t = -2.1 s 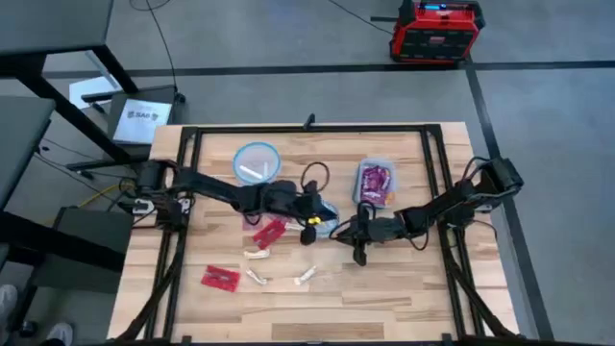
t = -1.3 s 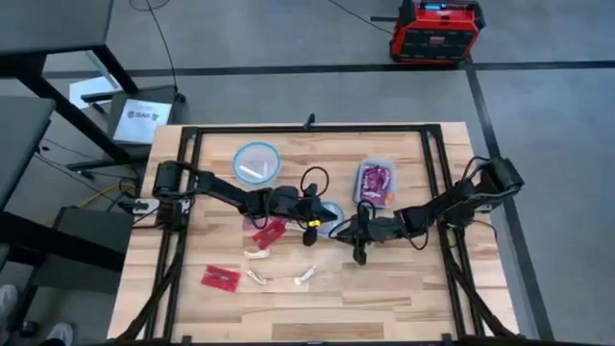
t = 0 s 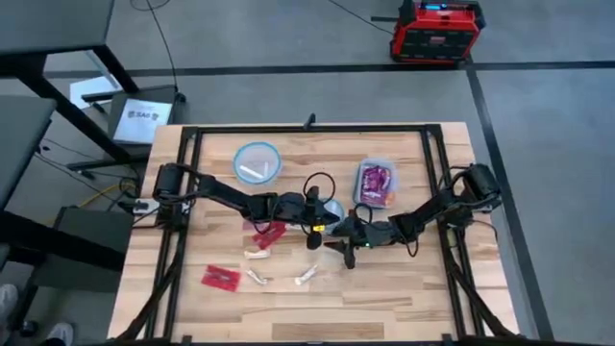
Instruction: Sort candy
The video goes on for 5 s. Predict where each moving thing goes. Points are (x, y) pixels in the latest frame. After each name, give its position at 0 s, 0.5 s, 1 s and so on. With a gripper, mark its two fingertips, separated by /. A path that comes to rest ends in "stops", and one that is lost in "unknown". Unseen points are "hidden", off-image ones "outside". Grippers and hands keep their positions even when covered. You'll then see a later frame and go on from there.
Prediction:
left gripper: (340, 220)/(339, 216) (339, 226)/(340, 221) (325, 233)/(335, 218) (307, 217)/(305, 209) (309, 236)/(308, 228) (308, 231)/(307, 222) (310, 230)/(313, 221) (313, 231)/(324, 221) (317, 233)/(331, 224) (321, 235)/(327, 229) (325, 232)/(333, 225)
right gripper: (328, 235)/(324, 244) (325, 238)/(324, 250) (335, 227)/(333, 239) (333, 222)/(332, 232) (332, 213)/(330, 223) (332, 223)/(332, 233) (335, 233)/(334, 243) (340, 243)/(338, 254) (340, 250)/(339, 260) (325, 245)/(335, 247) (329, 254)/(335, 256)

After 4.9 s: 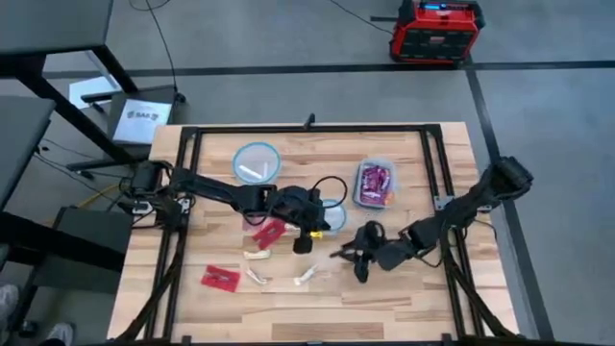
small round container with blue lid: (329, 217) (330, 217) (332, 220) (334, 223) (335, 218) (330, 218) (331, 220) (333, 224) (335, 224) stops
left gripper: (322, 235)/(331, 228) (337, 219)/(341, 216) (339, 225)/(343, 221) (340, 230)/(343, 226) (340, 225)/(343, 221) (331, 215)/(332, 210) (319, 213)/(319, 204) (316, 231)/(316, 221) (318, 230)/(317, 221) (319, 219)/(320, 212) (318, 226)/(323, 219)
right gripper: (330, 256)/(338, 256) (325, 247)/(322, 256) (327, 242)/(323, 252) (326, 241)/(323, 250) (326, 240)/(323, 248) (330, 247)/(327, 256) (333, 245)/(326, 255) (341, 244)/(325, 257) (349, 239)/(326, 252) (349, 243)/(325, 256) (353, 251)/(330, 267)

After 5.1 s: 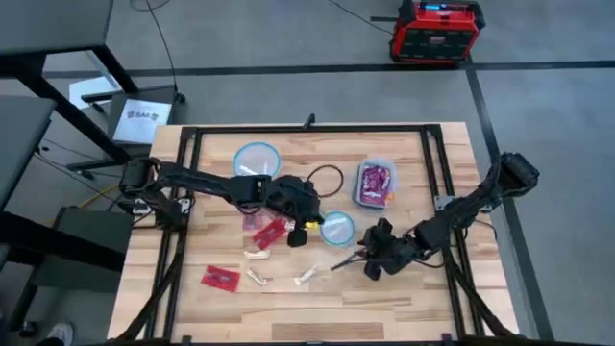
left gripper: (318, 227)/(324, 221) (343, 227)/(347, 224) (345, 234)/(348, 230) (349, 233)/(352, 229) (349, 233)/(352, 230) (350, 235)/(353, 232) (351, 236)/(354, 233) (351, 236)/(354, 233) (351, 236)/(354, 233) (350, 234)/(354, 229) (349, 231)/(356, 223)
right gripper: (354, 253)/(331, 269) (342, 250)/(339, 262) (337, 244)/(334, 255) (339, 244)/(338, 255) (337, 245)/(336, 258) (335, 250)/(335, 263) (340, 256)/(341, 270) (341, 252)/(341, 265) (342, 248)/(340, 260) (344, 245)/(341, 257) (346, 242)/(343, 255)

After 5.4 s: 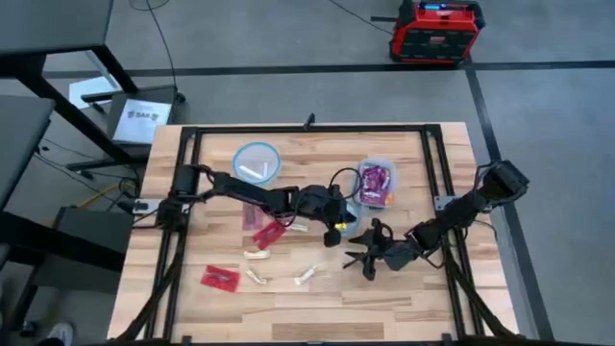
left gripper: (348, 228)/(357, 218) (348, 229)/(357, 219) (348, 230)/(357, 220) (348, 230)/(357, 218) (347, 233)/(356, 223) (344, 229)/(352, 217) (337, 206)/(337, 197) (332, 223)/(332, 214) (332, 232)/(330, 223) (341, 220)/(345, 215) (355, 226)/(358, 222)
right gripper: (348, 240)/(344, 253) (351, 235)/(346, 246) (350, 233)/(344, 244) (343, 235)/(340, 247) (342, 247)/(342, 258) (348, 250)/(346, 259) (346, 243)/(344, 252) (338, 238)/(351, 250) (344, 236)/(364, 245) (367, 239)/(365, 250) (365, 240)/(362, 251)

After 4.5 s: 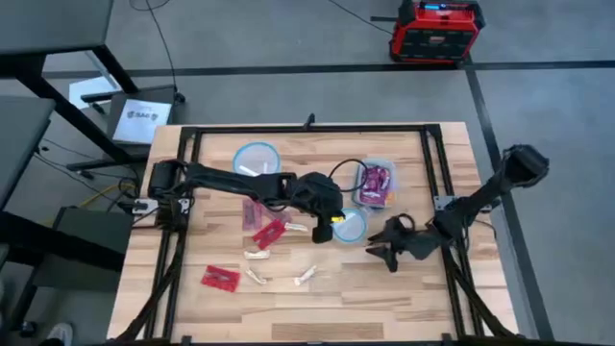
small round container with blue lid: (349, 226) (351, 226) (354, 226) (354, 224) (355, 223) (358, 231) (351, 234) (349, 233) (347, 232) (344, 233) (342, 236)
left gripper: (341, 220)/(345, 215) (355, 226)/(358, 222) (366, 230)/(369, 226) (366, 228)/(368, 223) (365, 225)/(368, 220) (366, 239)/(370, 234) (353, 241)/(359, 224) (347, 230)/(353, 218) (342, 219)/(347, 212) (339, 222)/(342, 216) (337, 234)/(339, 226)
right gripper: (367, 239)/(365, 250) (365, 240)/(362, 251) (363, 240)/(358, 252) (357, 239)/(352, 255) (352, 238)/(345, 258) (354, 250)/(355, 269) (360, 237)/(359, 255) (355, 237)/(356, 253) (350, 237)/(353, 251) (347, 234)/(354, 247) (346, 229)/(358, 240)

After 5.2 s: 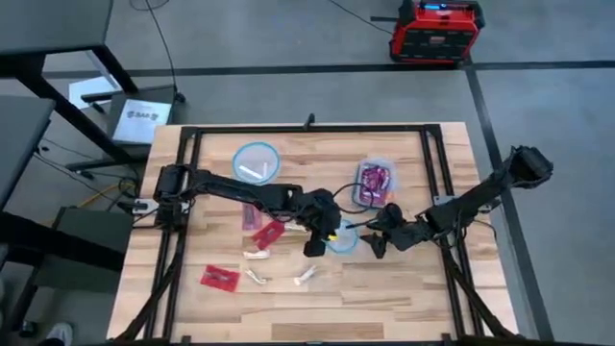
left gripper: (336, 239)/(337, 230) (333, 236)/(331, 226) (330, 233)/(327, 224) (332, 236)/(331, 226) (334, 238)/(334, 227) (337, 239)/(338, 228) (340, 235)/(345, 225) (343, 241)/(350, 235) (350, 249)/(354, 245) (354, 251)/(358, 247) (357, 255)/(360, 252)
right gripper: (346, 227)/(359, 237) (346, 233)/(356, 245) (348, 238)/(353, 253) (355, 242)/(352, 259) (361, 247)/(352, 266) (363, 252)/(352, 272) (350, 260)/(348, 276) (341, 260)/(338, 276) stops

